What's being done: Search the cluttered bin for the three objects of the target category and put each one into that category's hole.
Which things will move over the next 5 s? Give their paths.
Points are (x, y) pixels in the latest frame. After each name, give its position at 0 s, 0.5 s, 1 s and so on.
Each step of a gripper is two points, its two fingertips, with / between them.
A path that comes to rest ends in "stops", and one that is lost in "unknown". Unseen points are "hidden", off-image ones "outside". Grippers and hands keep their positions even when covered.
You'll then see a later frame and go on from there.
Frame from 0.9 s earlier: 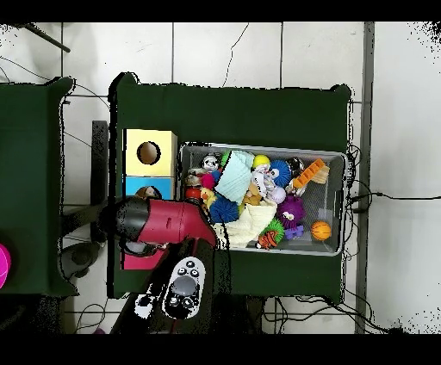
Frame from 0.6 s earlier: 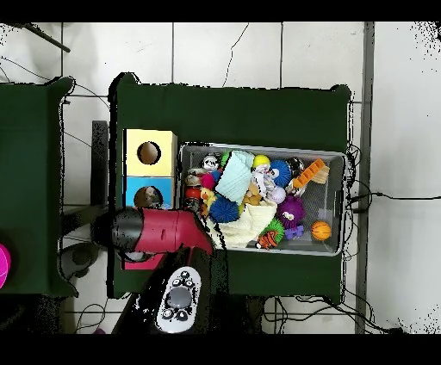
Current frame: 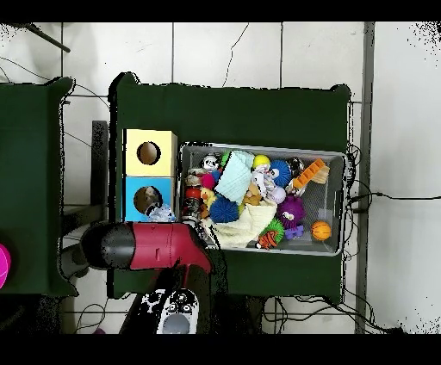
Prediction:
crumpled blue-white paper: (161, 216) (160, 215) (160, 214) (160, 214) hidden (154, 216) (146, 217) hidden hidden hidden hidden
gripper: (151, 234)/(165, 238) (145, 228)/(160, 232) (150, 222)/(164, 226) (166, 215)/(180, 219) (170, 216)/(185, 220) (157, 217)/(172, 219) (147, 218)/(161, 220) (141, 219)/(156, 220) (135, 211)/(149, 212) (147, 188)/(161, 190) (152, 187)/(166, 189)

